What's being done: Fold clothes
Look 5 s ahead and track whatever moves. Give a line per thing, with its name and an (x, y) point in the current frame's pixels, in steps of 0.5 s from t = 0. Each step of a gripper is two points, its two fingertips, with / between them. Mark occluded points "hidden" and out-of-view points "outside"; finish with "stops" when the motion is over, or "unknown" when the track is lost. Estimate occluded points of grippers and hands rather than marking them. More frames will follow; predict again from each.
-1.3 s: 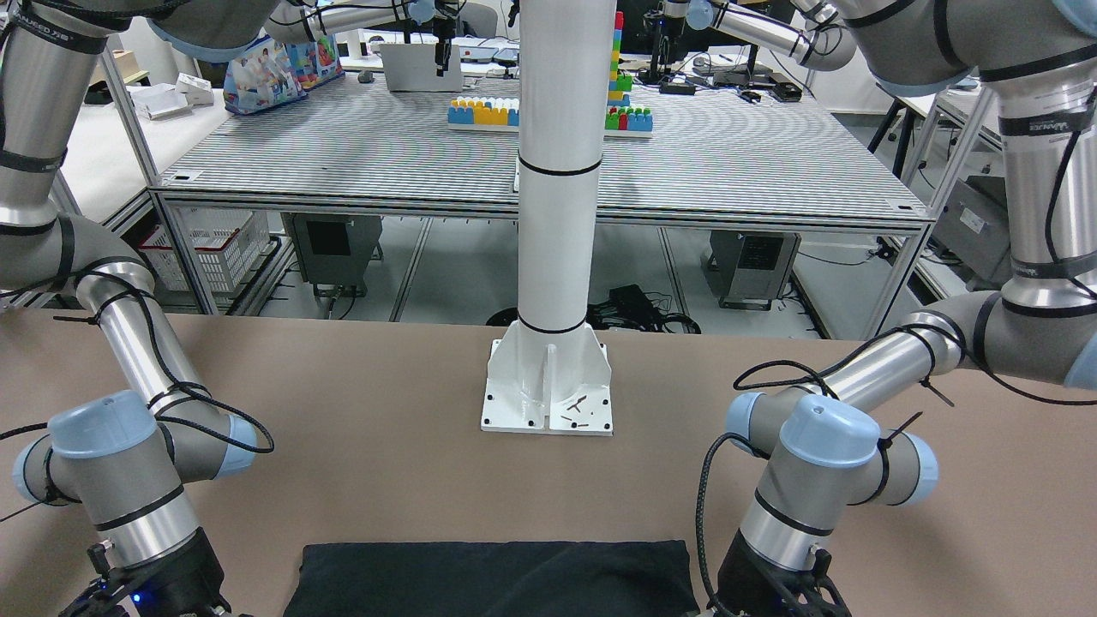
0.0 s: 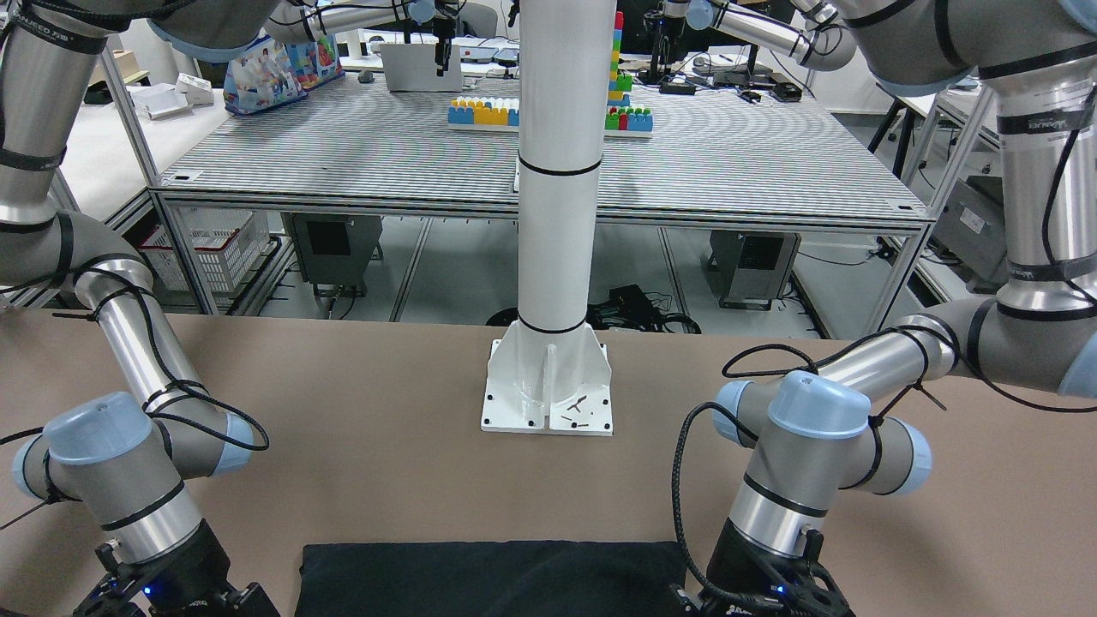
black garment: (494, 583) (495, 583) (496, 583) (497, 583) (494, 577) (491, 570) (492, 561) (501, 548) (511, 535) stops
left gripper: outside outside outside (339, 557)/(329, 567) (356, 527)/(348, 535) (374, 495)/(367, 501) (399, 463)/(389, 469) (438, 431)/(413, 440) (477, 400)/(436, 412) (446, 433)/(404, 449) (412, 468)/(371, 487)

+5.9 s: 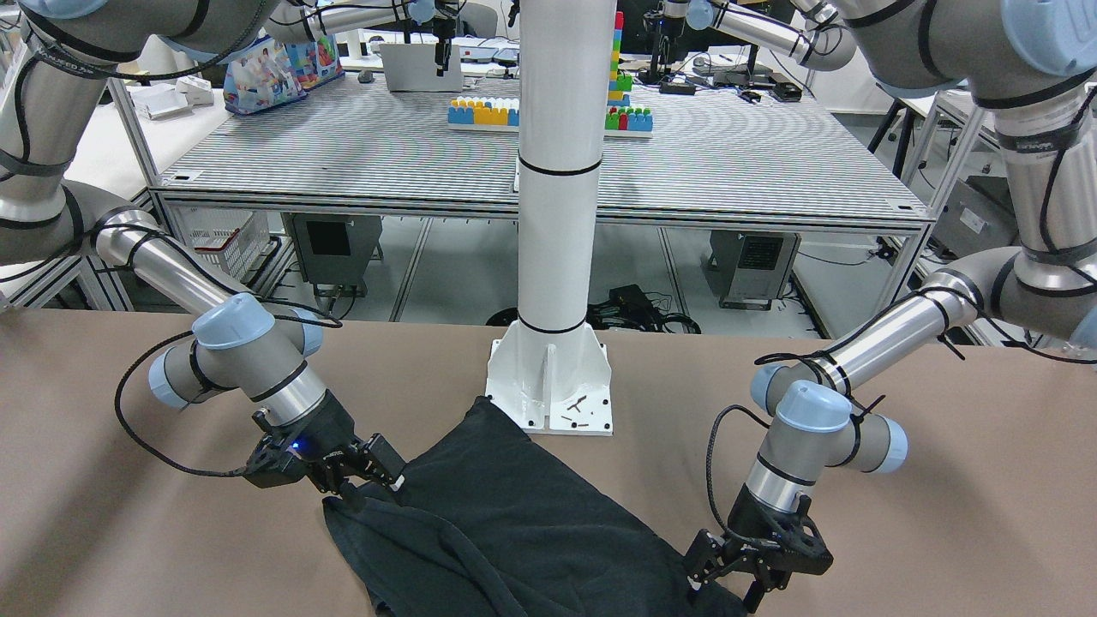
left gripper: (399, 487)/(355, 506) (397, 489)/(353, 508) (394, 490)/(351, 511) (394, 490)/(351, 511) (394, 490)/(351, 511) (394, 490)/(351, 511) (395, 489)/(354, 511) (396, 489)/(356, 511) (399, 493)/(357, 511) (404, 501)/(358, 511) (428, 503)/(373, 523)
right gripper: (691, 596)/(747, 610) (696, 594)/(754, 607) (701, 591)/(758, 605) (702, 590)/(743, 601) (702, 589)/(727, 596) (699, 584)/(708, 588) outside outside outside outside outside

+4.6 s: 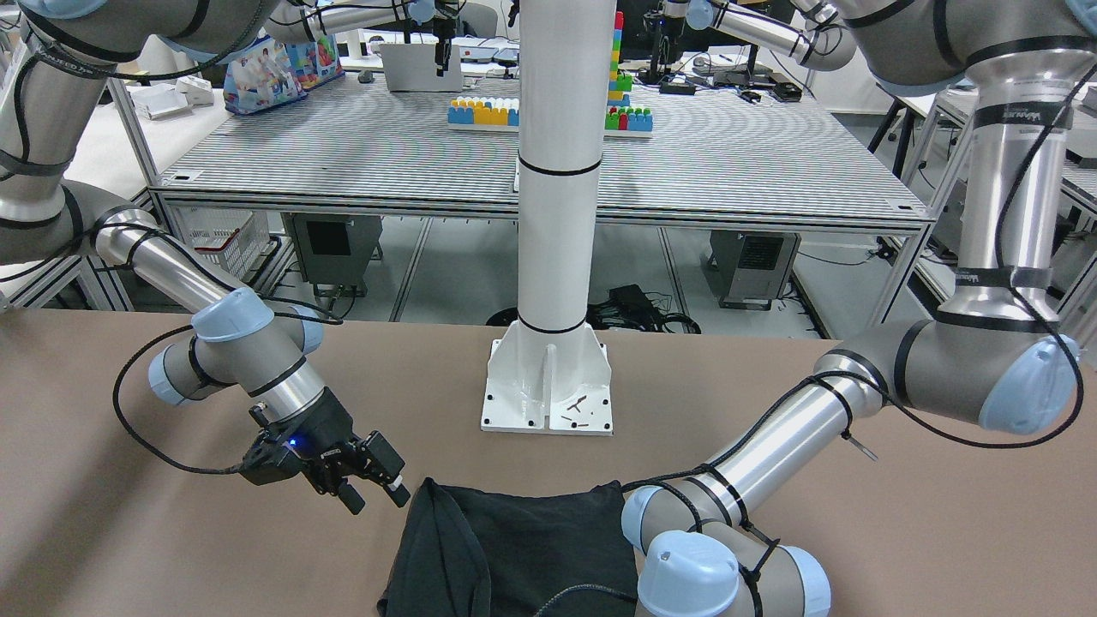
left gripper: (405, 502)/(358, 511) (434, 503)/(377, 526) (463, 508)/(396, 543) (481, 542)/(412, 568) (498, 577)/(427, 594) (510, 602)/(441, 612) (507, 603)/(447, 612) (517, 597)/(465, 605) (529, 590)/(483, 597) (520, 591)/(474, 600) (511, 593)/(464, 603)

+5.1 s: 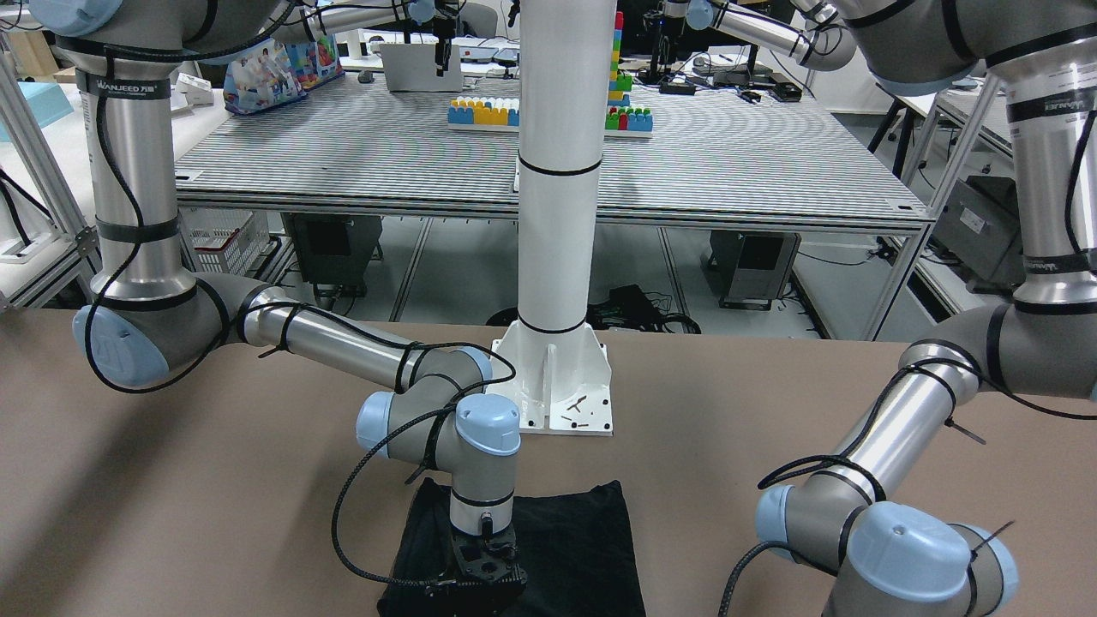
left gripper: (509, 593)/(463, 603) (493, 599)/(452, 606) (477, 605)/(440, 609) (470, 609)/(433, 611) (474, 610)/(431, 612) (477, 612)/(429, 613) outside outside outside outside outside

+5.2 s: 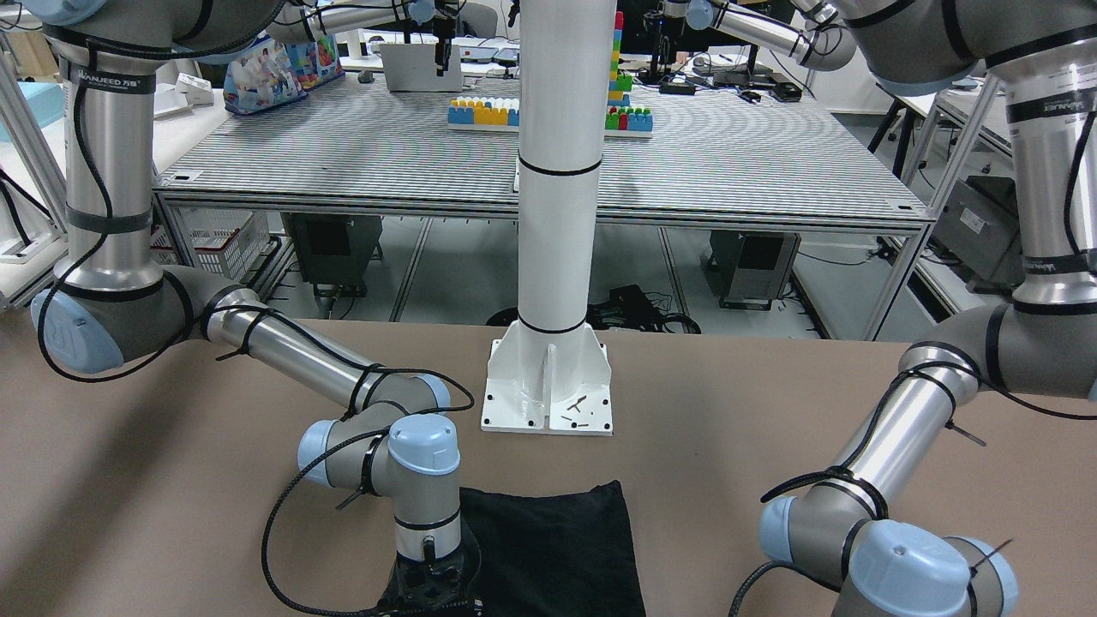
black garment: (514, 555) (514, 555) (514, 555) (513, 555) (511, 555) (504, 555) (495, 555) (486, 555) stops

